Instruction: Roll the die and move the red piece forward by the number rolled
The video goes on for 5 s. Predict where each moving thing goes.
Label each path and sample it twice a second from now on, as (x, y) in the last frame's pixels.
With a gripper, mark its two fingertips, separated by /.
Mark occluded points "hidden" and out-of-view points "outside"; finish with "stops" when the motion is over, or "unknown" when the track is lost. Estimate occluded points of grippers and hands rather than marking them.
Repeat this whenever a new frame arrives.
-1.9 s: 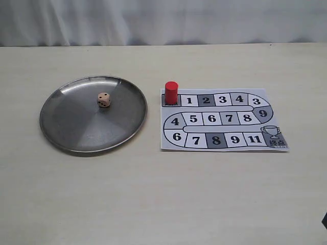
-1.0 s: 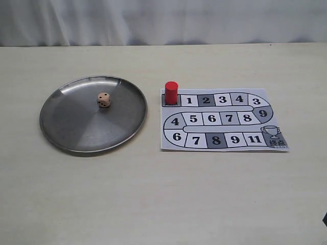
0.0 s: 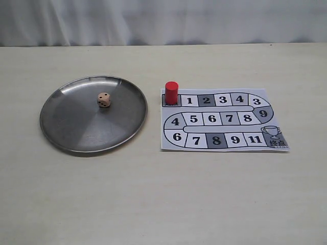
wooden die: (104, 100) (104, 100) (104, 100) hidden hidden hidden hidden (211, 102) (216, 131) (219, 146) (219, 146)
robot's right gripper: outside (295, 119)/(297, 119) (171, 92)/(194, 87) (97, 94)/(125, 83) (94, 106)/(110, 97) (101, 81)/(116, 73) (184, 79)/(200, 76) (200, 97)/(217, 94) (195, 91)/(222, 85) (224, 92)/(226, 91) (242, 160)/(244, 159)

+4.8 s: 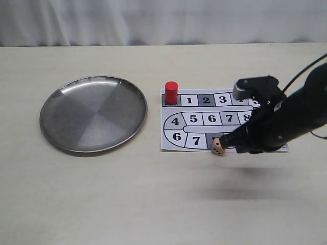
red cylinder game piece: (171, 92) (171, 92) (171, 92) (171, 92) (171, 92) (172, 92) (172, 92) (181, 69) (196, 77) (202, 80) (210, 85)
robot's right gripper: (237, 147)/(239, 146) (230, 164)/(231, 164) (223, 161)/(224, 160) (209, 135)/(213, 133) (169, 94)/(198, 82) (156, 88)/(181, 73) (165, 94)/(176, 87) (173, 71)/(186, 64) (186, 96)/(198, 90) (197, 43)/(212, 37) (201, 97)/(214, 92)

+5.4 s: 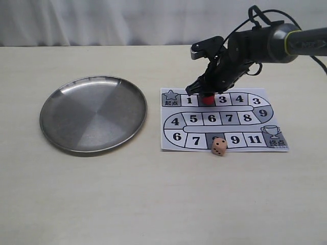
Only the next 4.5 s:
robot's right gripper: (201, 97)/(214, 92) (210, 28)/(216, 26) outside (315, 105)/(318, 104) outside outside outside stops

